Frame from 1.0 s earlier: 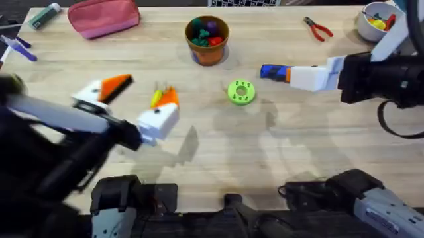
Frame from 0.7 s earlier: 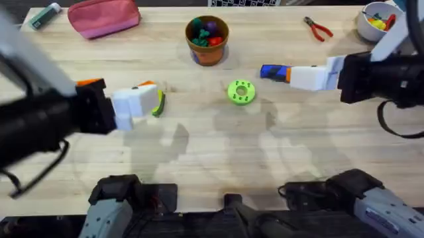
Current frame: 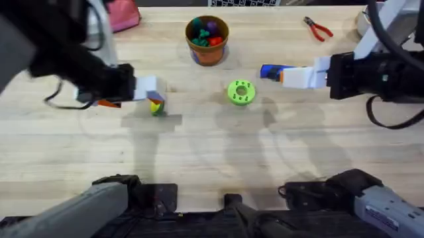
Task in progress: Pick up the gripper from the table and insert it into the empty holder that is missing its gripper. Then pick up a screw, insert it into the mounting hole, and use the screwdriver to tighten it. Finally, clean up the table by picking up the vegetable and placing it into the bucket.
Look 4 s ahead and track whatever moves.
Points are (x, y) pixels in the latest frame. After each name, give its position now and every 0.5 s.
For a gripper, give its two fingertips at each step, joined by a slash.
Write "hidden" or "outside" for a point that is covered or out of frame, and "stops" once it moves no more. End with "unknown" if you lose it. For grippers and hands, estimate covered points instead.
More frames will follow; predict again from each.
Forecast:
yellow and green toy corn: (158, 103) (157, 103) (155, 103) (154, 102) (150, 47) (189, 16) (206, 22) (214, 34) (207, 39)
left gripper: (120, 106)/(160, 103) (129, 105)/(160, 105) (137, 104)/(160, 106) (146, 103)/(160, 108) (142, 46)/(158, 50) (181, 13)/(197, 17) (197, 15)/(217, 19) (203, 24)/(230, 27) (171, 8)/(220, 19)

